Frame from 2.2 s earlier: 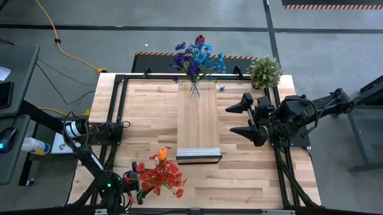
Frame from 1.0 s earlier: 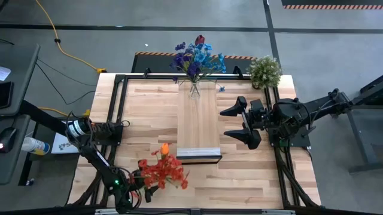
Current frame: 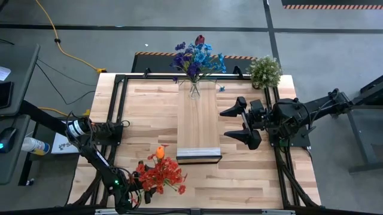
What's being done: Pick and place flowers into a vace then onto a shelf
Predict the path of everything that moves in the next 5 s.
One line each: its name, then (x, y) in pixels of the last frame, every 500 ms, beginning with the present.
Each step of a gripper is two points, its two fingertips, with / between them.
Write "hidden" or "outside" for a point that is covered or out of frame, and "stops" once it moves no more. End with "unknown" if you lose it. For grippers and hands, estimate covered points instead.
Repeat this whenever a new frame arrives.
glass vase with red and orange flowers: (159, 173) (159, 173) (159, 173) (156, 167) (153, 168) (155, 175) (165, 166) (181, 146) (197, 127) (202, 118) (200, 117)
robot's left gripper: (161, 170)/(164, 186) (162, 168)/(166, 184) (164, 168)/(168, 183) (165, 172)/(167, 181) (166, 175)/(167, 184) (166, 179)/(167, 191) (182, 163)/(184, 175) (199, 140)/(201, 151) (205, 125)/(208, 136) (202, 125)/(205, 134) (200, 125)/(204, 134)
robot's right gripper: (225, 133)/(220, 115) (225, 133)/(220, 115) (225, 134)/(220, 115) (224, 135)/(218, 117) (227, 133)/(220, 115) (225, 129)/(220, 111) (228, 116)/(227, 97) (246, 108)/(244, 89) (253, 106)/(251, 88) (254, 109)/(250, 90) (255, 111)/(250, 91)

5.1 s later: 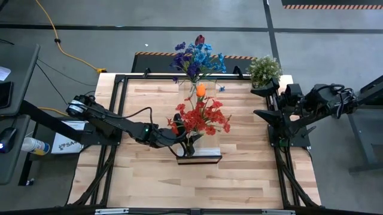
robot's left gripper: (200, 125)/(204, 134) (199, 126)/(203, 134) (198, 123)/(204, 135) (198, 123)/(204, 135) (197, 123)/(203, 135) (197, 123)/(203, 135) (196, 120)/(204, 135) (195, 119)/(203, 134) (195, 121)/(203, 136) (190, 122)/(197, 137) (187, 127)/(193, 143)

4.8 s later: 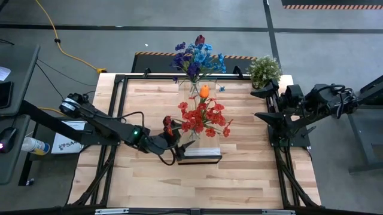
robot's left gripper: (189, 125)/(195, 141) (182, 131)/(186, 149) (170, 130)/(172, 150) (162, 121)/(164, 140) (153, 115)/(154, 134) (145, 109)/(146, 127) (145, 112)/(145, 129) (144, 113)/(145, 130) (144, 112)/(145, 127) (144, 114)/(144, 129) (145, 116)/(144, 130)
robot's right gripper: (256, 114)/(250, 94) (256, 114)/(250, 95) (262, 125)/(251, 104) (264, 125)/(253, 104) (281, 119)/(269, 98) (299, 112)/(287, 92) (293, 118)/(280, 100) (295, 112)/(286, 94) (298, 113)/(289, 95) (304, 109)/(295, 92) (299, 111)/(289, 95)

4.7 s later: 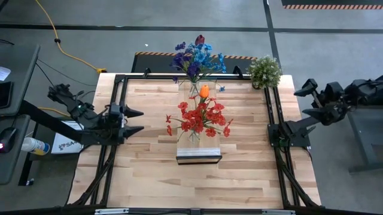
robot's left gripper: (144, 114)/(144, 129) (145, 117)/(144, 131) (144, 117)/(143, 132) (148, 122)/(146, 137) (151, 117)/(149, 131) (153, 116)/(150, 130) (153, 118)/(149, 132) (153, 118)/(149, 132) (153, 118)/(149, 132) (156, 120)/(152, 134) (149, 115)/(146, 130)
robot's right gripper: (302, 111)/(292, 95) (287, 116)/(279, 100) (286, 117)/(276, 102) (281, 129)/(270, 112) (282, 122)/(273, 105) (280, 121)/(271, 105) (278, 127)/(268, 111) (271, 137)/(261, 121) (263, 137)/(256, 121) (259, 134)/(253, 118) (259, 135)/(252, 118)

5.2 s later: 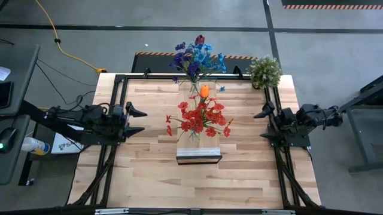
robot's left gripper: (147, 115)/(144, 130) (145, 116)/(142, 130) (148, 118)/(145, 132) (148, 117)/(145, 132) (148, 117)/(145, 132) (148, 118)/(145, 133) (152, 122)/(148, 137) stops
robot's right gripper: (260, 135)/(253, 118) (259, 131)/(253, 114) (253, 132)/(248, 116) (252, 129)/(248, 113) (246, 131)/(242, 116) (248, 132)/(244, 116) (249, 134)/(243, 118) (248, 134)/(243, 118) (246, 135)/(241, 120) stops

